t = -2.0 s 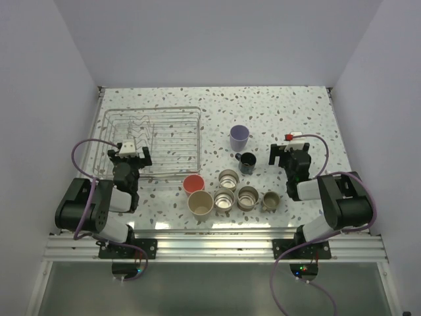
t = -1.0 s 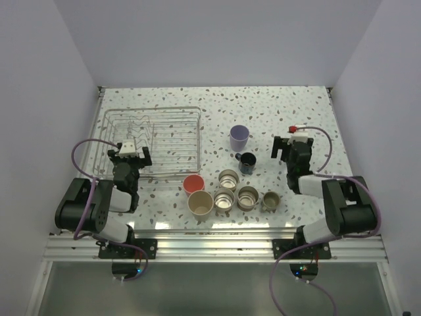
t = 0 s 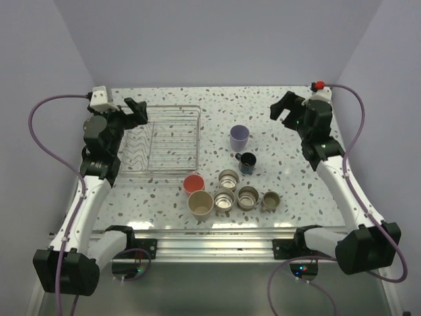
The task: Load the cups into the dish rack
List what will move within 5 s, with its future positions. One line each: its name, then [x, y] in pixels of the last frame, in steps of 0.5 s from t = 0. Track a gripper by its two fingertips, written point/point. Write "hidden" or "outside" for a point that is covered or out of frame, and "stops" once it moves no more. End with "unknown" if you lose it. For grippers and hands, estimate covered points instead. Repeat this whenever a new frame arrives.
purple cup: [239, 138] [239, 138] [239, 138] [239, 137] [235, 129] [220, 94] [210, 88] [203, 93] [202, 98] [181, 86] [134, 95]
robot's left gripper: [121, 106]/[145, 102] [135, 104]/[158, 98] [156, 109]/[175, 107] [155, 113]/[175, 110] [155, 114]/[175, 112] [178, 99]/[190, 97] [190, 95]/[192, 98] [193, 95]/[196, 97] [194, 94]/[196, 96] [170, 78]/[182, 78] [112, 83]/[130, 80]
robot's right gripper: [272, 106]/[293, 114] [253, 106]/[273, 115] [245, 108]/[264, 115] [243, 130]/[253, 133] [246, 136]/[247, 136] [226, 97]/[226, 98] [217, 96]/[218, 97] [209, 101]/[209, 102] [206, 104]/[206, 105] [212, 111]/[225, 122] [225, 122]/[241, 129]

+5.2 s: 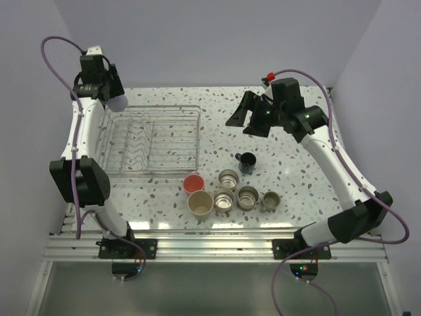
purple cup: [116, 100] [113, 114] [117, 124] [120, 127] [120, 125] [120, 125] hidden hidden hidden hidden [120, 125]
dark blue mug: [247, 163] [247, 163] [247, 163] [247, 163] [247, 163] [247, 163] [247, 163] [247, 161] [248, 158] [245, 148] [218, 92]
robot's left gripper: [101, 94]/[119, 89] [101, 105]/[117, 101] [106, 123]/[121, 119] [107, 121]/[123, 117] [106, 121]/[127, 115] [90, 107]/[113, 97] [125, 129]/[147, 121] [128, 136]/[149, 130] [130, 139]/[151, 133] [136, 132]/[157, 127] [169, 104]/[175, 103]
robot's right gripper: [227, 123]/[244, 131] [229, 125]/[246, 132] [230, 128]/[247, 134] [231, 131]/[248, 137] [230, 132]/[247, 138] [216, 146]/[234, 146] [231, 151]/[249, 148] [237, 160]/[250, 157] [241, 165]/[246, 164] [241, 152]/[242, 151] [215, 87]/[215, 88]

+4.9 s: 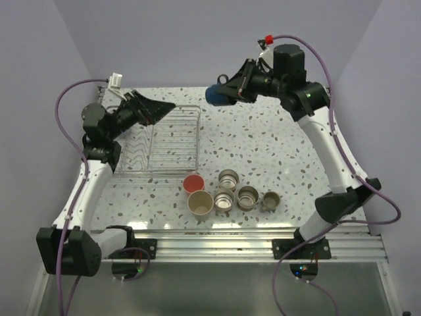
dark blue mug: [220, 93] [200, 84] [193, 90] [189, 93] [193, 93] [190, 100] [180, 112] [190, 125] stops
robot's left gripper: [165, 105]/[174, 104] [175, 93]/[172, 98] [184, 92]/[180, 96] [188, 93]/[184, 97] [191, 91]/[191, 94] [182, 85]/[189, 84] [172, 108]/[186, 109] [182, 122]/[197, 124] [182, 119]/[196, 122] [182, 122]/[196, 126] [182, 122]/[196, 126]
robot's right gripper: [217, 91]/[218, 92] [203, 80]/[203, 81] [192, 88]/[192, 89] [188, 91]/[188, 92] [192, 89]/[194, 94] [220, 93]/[229, 102] [235, 108]/[245, 114] [236, 114]/[247, 119] [235, 114]/[246, 119] [235, 116]/[245, 120] [236, 119]/[245, 123]

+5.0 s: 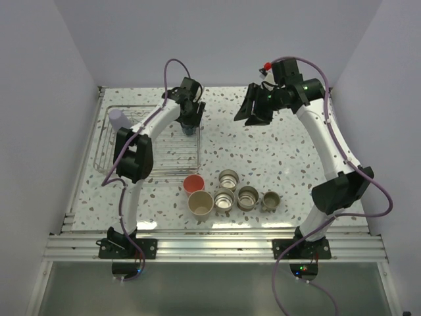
cream and brown steel-lined cup: [228, 180] [228, 180] [228, 180] [228, 180] [228, 180] [228, 180] [228, 180] [228, 180] [228, 180] [228, 181] [222, 161]
robot's left gripper: [182, 122]/[196, 126] [181, 121]/[195, 125] [180, 119]/[194, 123] [180, 122]/[194, 126] [181, 124]/[195, 128] [181, 123]/[195, 126] [180, 122]/[197, 126] [175, 119]/[194, 123] [153, 109]/[174, 109] [149, 117]/[171, 116] [144, 117]/[167, 116]
robot's right gripper: [236, 119]/[245, 123] [236, 122]/[245, 126] [235, 124]/[245, 128] [235, 126]/[244, 130] [235, 127]/[244, 131] [235, 128]/[244, 132] [235, 129]/[244, 133] [233, 134]/[243, 136] [235, 167]/[247, 167] [233, 180]/[242, 180] [236, 179]/[237, 179]

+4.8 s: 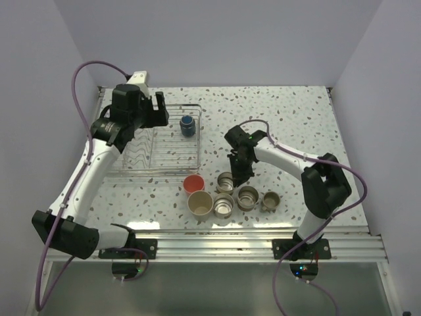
cream and brown steel-lined cup: [226, 183] [213, 116] [197, 95] [191, 98] [190, 105] [189, 109] [181, 106] [162, 109] [162, 121] stops
robot's left gripper: [145, 116]/[168, 115] [149, 113]/[170, 112] [172, 104]/[171, 105] [181, 107]/[174, 106] [182, 108]/[176, 106] [183, 109]/[178, 110] [173, 97]/[179, 98] [143, 113]/[159, 109] [151, 118]/[168, 117] [153, 118]/[170, 118] [155, 118]/[171, 119]
robot's right gripper: [236, 185]/[236, 185] [223, 120]/[224, 120] [202, 101]/[202, 101] [198, 107]/[198, 108] [197, 114]/[198, 114] [195, 119]/[196, 119] [201, 115]/[216, 121] [221, 131]/[242, 135] [227, 133]/[248, 135] [231, 131]/[253, 133] [232, 130]/[254, 132]

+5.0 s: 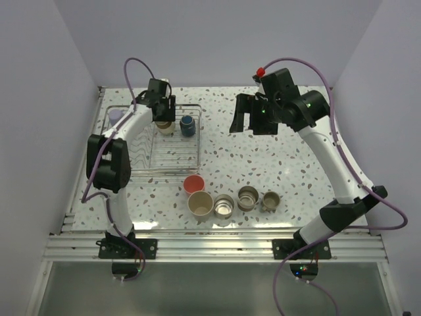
coral red cup: [193, 186] [193, 186] [193, 186] [193, 186] [193, 186] [195, 184] [198, 161] [213, 103] [194, 95] [185, 96] [184, 95]
robot's left gripper: [155, 118]/[171, 119] [155, 114]/[174, 114] [150, 98]/[172, 97] [138, 115]/[162, 114] [142, 136]/[165, 135] [144, 140]/[166, 139] [136, 121]/[160, 119] [143, 101]/[165, 98] [176, 101]/[182, 102] [179, 99]/[178, 101] [176, 94]/[181, 94]
robot's right gripper: [232, 130]/[254, 132] [232, 130]/[254, 132] [228, 147]/[248, 147] [205, 178]/[222, 175] [198, 180]/[212, 177] [204, 185]/[207, 184] [207, 158]/[207, 158] [227, 106]/[227, 106] [209, 97]/[210, 98] [196, 104]/[196, 104] [201, 112]/[206, 117]

